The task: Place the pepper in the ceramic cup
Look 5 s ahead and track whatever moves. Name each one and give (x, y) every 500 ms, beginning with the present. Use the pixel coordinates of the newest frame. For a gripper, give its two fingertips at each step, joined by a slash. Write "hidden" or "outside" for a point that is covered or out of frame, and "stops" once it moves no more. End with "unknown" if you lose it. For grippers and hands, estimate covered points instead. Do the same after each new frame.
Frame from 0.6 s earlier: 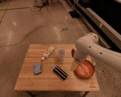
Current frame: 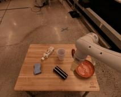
robot's right gripper: (79, 58)/(72, 70) (79, 58)/(72, 70) (79, 58)/(72, 70) (79, 58)/(72, 70) (77, 56)/(70, 67) (77, 53)/(69, 60) (77, 51)/(69, 56) (76, 49)/(68, 53) (78, 50)/(69, 53) (74, 52)/(70, 54) (72, 50)/(72, 50)

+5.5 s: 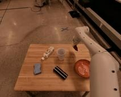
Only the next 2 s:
dark red pepper: (75, 46) (69, 44) (63, 44) (60, 45) (60, 46)
robot's right gripper: (73, 45)/(72, 45) (67, 43)/(66, 44) (61, 44)/(60, 44) (59, 45)/(57, 46) (61, 45)/(55, 49)

